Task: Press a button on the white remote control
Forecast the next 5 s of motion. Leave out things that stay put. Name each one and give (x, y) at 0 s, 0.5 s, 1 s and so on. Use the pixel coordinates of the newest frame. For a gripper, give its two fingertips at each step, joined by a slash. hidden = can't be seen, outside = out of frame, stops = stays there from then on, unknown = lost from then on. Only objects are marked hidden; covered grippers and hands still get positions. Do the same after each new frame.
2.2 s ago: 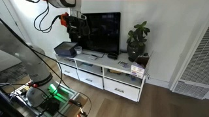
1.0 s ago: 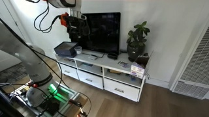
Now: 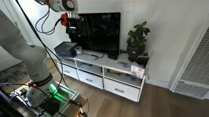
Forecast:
gripper: (79, 39)/(71, 38) (84, 42)/(77, 41) (88, 45)/(82, 44) (89, 46)/(84, 45) (90, 47)/(84, 45) (90, 50)/(86, 49) (90, 53)/(88, 53) (90, 54)/(90, 54) (91, 55)/(91, 55) stops

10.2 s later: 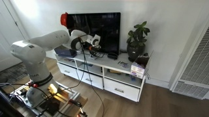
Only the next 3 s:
gripper: (92, 57)/(92, 57) (91, 56)/(91, 56) (92, 56)/(92, 55) (94, 53)/(91, 52) (96, 53)/(92, 52) (95, 55)/(92, 55) (94, 53)/(91, 53)

